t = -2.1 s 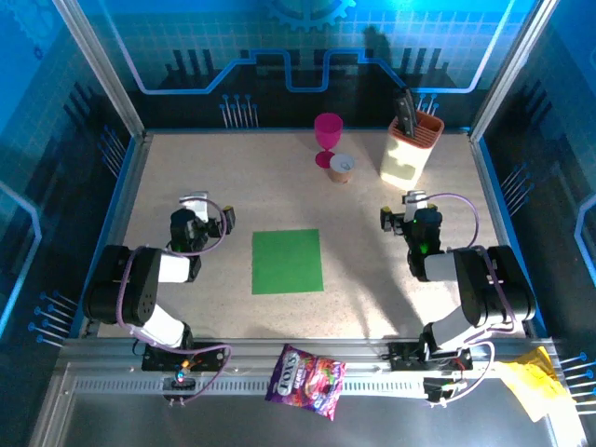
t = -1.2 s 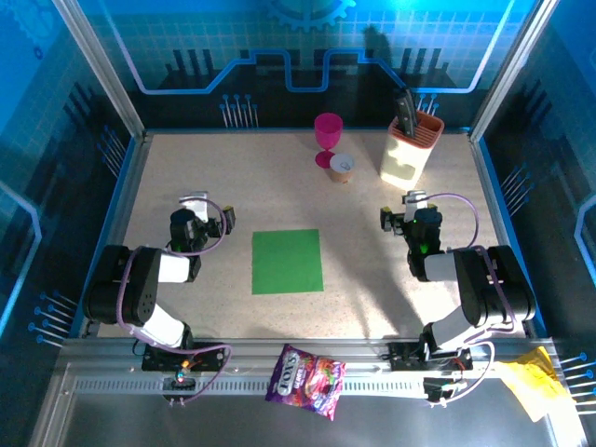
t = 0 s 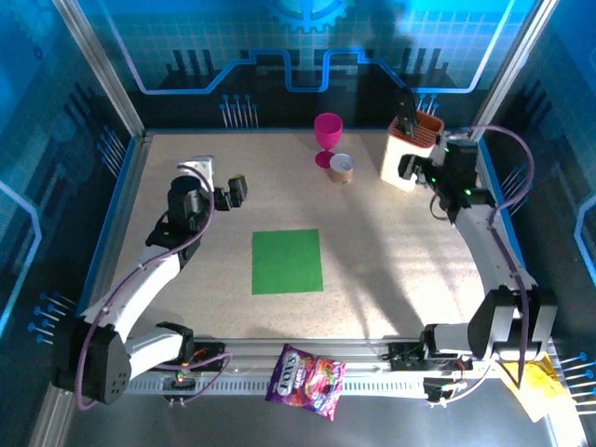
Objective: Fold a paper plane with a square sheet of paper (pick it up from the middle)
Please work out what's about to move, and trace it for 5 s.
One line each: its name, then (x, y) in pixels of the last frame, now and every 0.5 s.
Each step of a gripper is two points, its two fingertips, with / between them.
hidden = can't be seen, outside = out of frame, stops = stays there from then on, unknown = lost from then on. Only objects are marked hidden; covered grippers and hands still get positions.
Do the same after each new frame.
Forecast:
robot's left gripper: (204, 177)/(238, 177) (250, 231)/(283, 224) (262, 258)/(296, 251) (269, 257)/(303, 254) (269, 259)/(302, 257) (269, 261)/(302, 259) (270, 263)/(301, 262) (271, 263)/(300, 262) (275, 251)/(306, 249) (272, 255)/(302, 253) (269, 262)/(297, 260)
robot's right gripper: (407, 162)/(440, 169) (410, 191)/(434, 207) (357, 222)/(384, 231) (360, 244)/(392, 250) (358, 246)/(389, 251) stops

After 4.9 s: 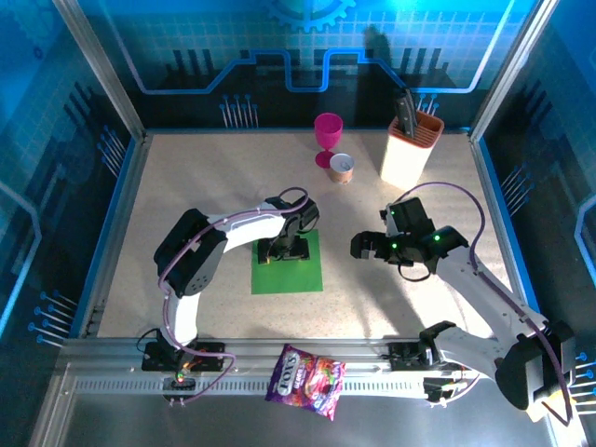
green square paper: (287, 262) (287, 262) (292, 256) (314, 249) (331, 245) (328, 253) (323, 252) (322, 252) (320, 251) (316, 251) (312, 250)
robot's left gripper: (268, 261)/(297, 260) (273, 262)/(296, 260) (282, 253)/(296, 251) (313, 231)/(324, 228) (320, 246)/(330, 243) (315, 252)/(325, 249) (308, 253)/(320, 251) (303, 255)/(319, 252) (297, 252)/(317, 248) (288, 251)/(309, 247) (280, 251)/(302, 247)
robot's right gripper: (355, 249)/(385, 254) (357, 248)/(387, 253) (358, 247)/(388, 252) (361, 243)/(390, 251) (360, 240)/(389, 248) (356, 239)/(384, 248) (341, 243)/(368, 250) (339, 242)/(367, 248) (339, 241)/(366, 248) stops

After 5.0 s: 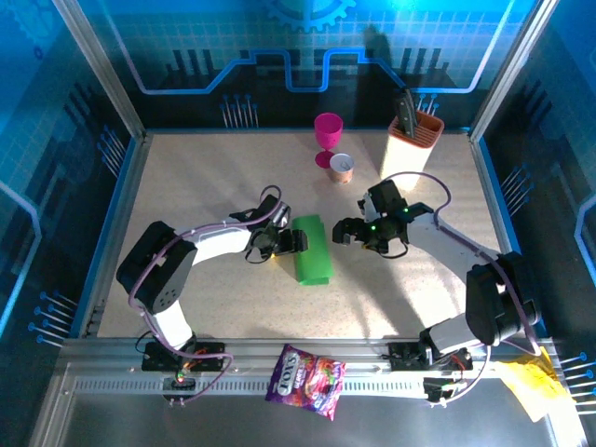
robot's right gripper: (336, 240)/(361, 247) (327, 239)/(350, 245) (327, 238)/(348, 245) (329, 238)/(347, 244) (329, 239)/(343, 244) (330, 239)/(341, 244) (331, 243)/(338, 246) (332, 245)/(337, 247) (332, 244)/(335, 245) (323, 249)/(323, 249) (320, 250)/(320, 251)

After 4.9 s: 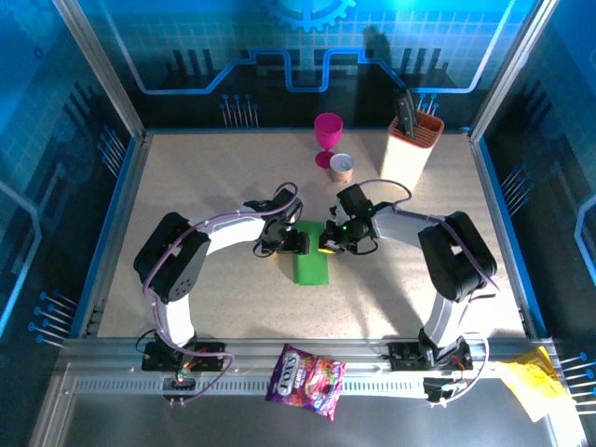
robot's left gripper: (279, 251)/(303, 251) (279, 250)/(303, 251) (279, 250)/(303, 251) (287, 234)/(309, 230) (308, 238)/(313, 237) (308, 244)/(311, 243) (305, 253)/(308, 252) (302, 255)/(304, 255) (305, 247)/(309, 246) (303, 267)/(305, 267) (300, 275)/(301, 275)

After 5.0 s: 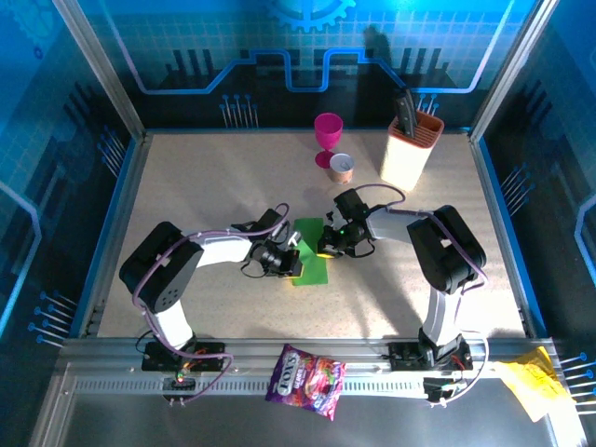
robot's left gripper: (300, 275)/(301, 275) (302, 273)/(303, 273) (298, 283)/(299, 283) (310, 234)/(310, 234) (300, 240)/(301, 240) (299, 246)/(299, 245) (302, 227)/(302, 227) (298, 234)/(298, 233) (297, 231)/(297, 230) stops

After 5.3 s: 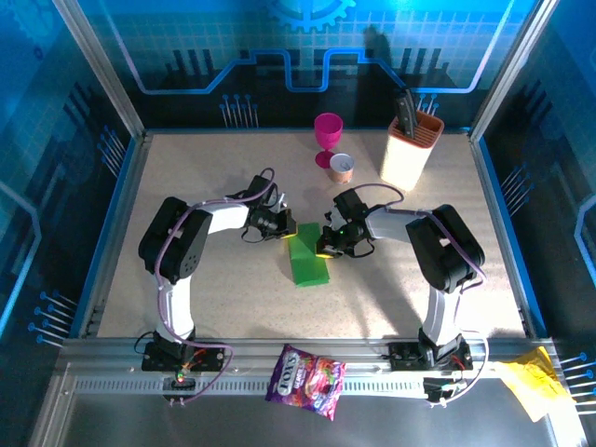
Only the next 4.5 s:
robot's right gripper: (318, 255)/(318, 255) (318, 252)/(318, 252) (293, 246)/(293, 247) (289, 257)/(289, 257) (289, 266)/(289, 266) (291, 281)/(291, 281) (297, 295)/(297, 295) (295, 278)/(295, 278) stops

